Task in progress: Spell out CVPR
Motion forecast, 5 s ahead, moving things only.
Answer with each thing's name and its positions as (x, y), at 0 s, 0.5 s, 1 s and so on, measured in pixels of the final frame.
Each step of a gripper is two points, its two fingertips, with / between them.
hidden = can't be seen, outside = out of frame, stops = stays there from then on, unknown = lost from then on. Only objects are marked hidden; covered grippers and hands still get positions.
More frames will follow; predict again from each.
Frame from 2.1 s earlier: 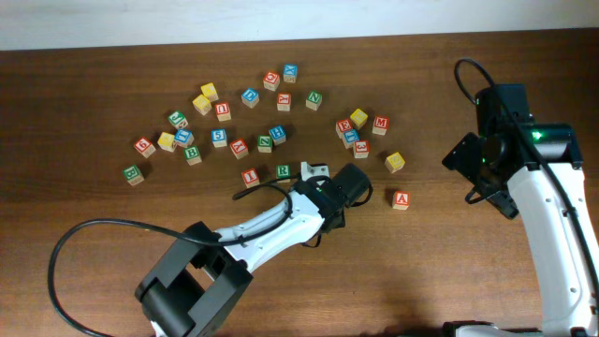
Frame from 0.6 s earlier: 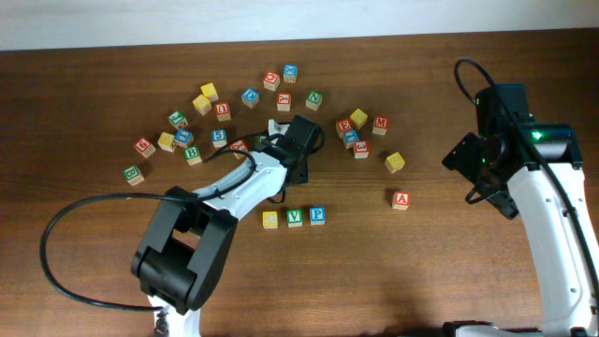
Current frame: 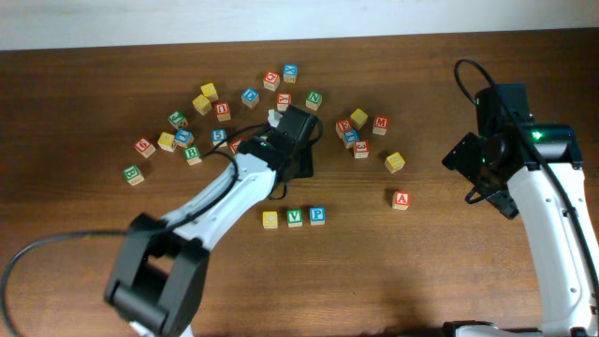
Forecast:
green R block: hidden hidden hidden hidden (340, 215) (340, 215) (340, 215) (339, 215) (336, 215) (328, 215) (324, 215)
robot's left gripper: (285, 164)/(295, 163) (351, 216)/(361, 216) (332, 209)/(342, 208) (332, 201)/(348, 199) (290, 118)/(319, 115) (165, 176)/(210, 157) (223, 220)/(229, 218) (242, 222)/(242, 222) (260, 221)/(260, 221) (268, 223)/(268, 223) (272, 221)/(272, 221)
robot's right gripper: (461, 166)/(501, 200) (461, 166)/(501, 200) (461, 166)/(501, 200) (461, 166)/(501, 200) (461, 166)/(501, 200) (460, 166)/(501, 200) (404, 204)/(415, 208) (356, 224)/(357, 225) (348, 217)/(348, 217) (337, 215)/(337, 215) (332, 216)/(332, 216)

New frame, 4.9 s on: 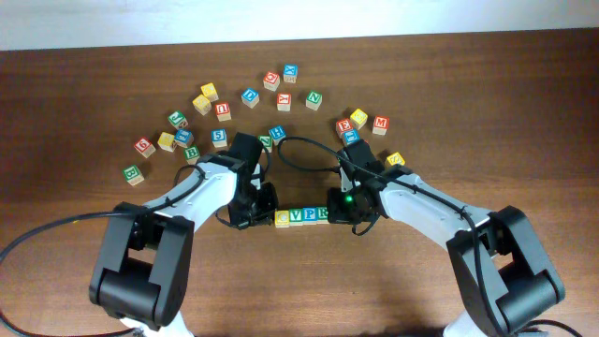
robot's left gripper: (272, 221)/(272, 221) (272, 221)/(272, 221) (269, 222)/(269, 222) (245, 223)/(245, 223) (273, 236)/(273, 236) (276, 231)/(276, 231) (266, 226)/(266, 226) (224, 219)/(224, 219) (215, 220)/(215, 220) (208, 223)/(208, 223) (207, 223)/(207, 223)
robot's right gripper: (332, 216)/(332, 216) (332, 215)/(332, 215) (332, 216)/(336, 217) (345, 223)/(346, 223) (344, 223)/(347, 224) (343, 223)/(348, 224) (343, 219)/(344, 219) (328, 192)/(329, 192) (333, 182)/(333, 182) (322, 194)/(322, 194) (318, 198)/(318, 198)

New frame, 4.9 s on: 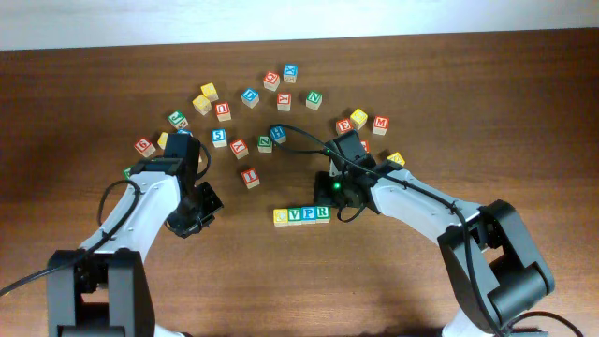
robot's left gripper: (207, 223)/(207, 223) (207, 223)/(207, 223) (207, 223)/(207, 223) (207, 223)/(207, 223) (207, 223)/(207, 223) (207, 223)/(207, 223) (208, 222)/(208, 222) (192, 211)/(227, 201) stops
robot's right gripper: (318, 196)/(318, 196) (316, 200)/(316, 200) (316, 199)/(316, 199) (343, 209)/(344, 209) (336, 214)/(336, 214) (332, 213)/(332, 213) (346, 221)/(346, 221) (378, 241)/(424, 249) (373, 239)/(420, 249) (407, 226)/(448, 236) (403, 215)/(445, 208)

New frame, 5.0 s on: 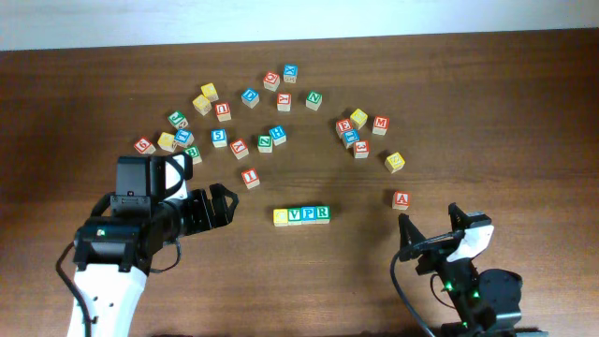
robot's left gripper: (188, 212)/(232, 200) (188, 212)/(232, 200) (188, 212)/(232, 200) (188, 217)/(232, 205) (160, 231)/(209, 223) (148, 217)/(197, 212) (156, 206)/(207, 208) (151, 215)/(200, 212) stops

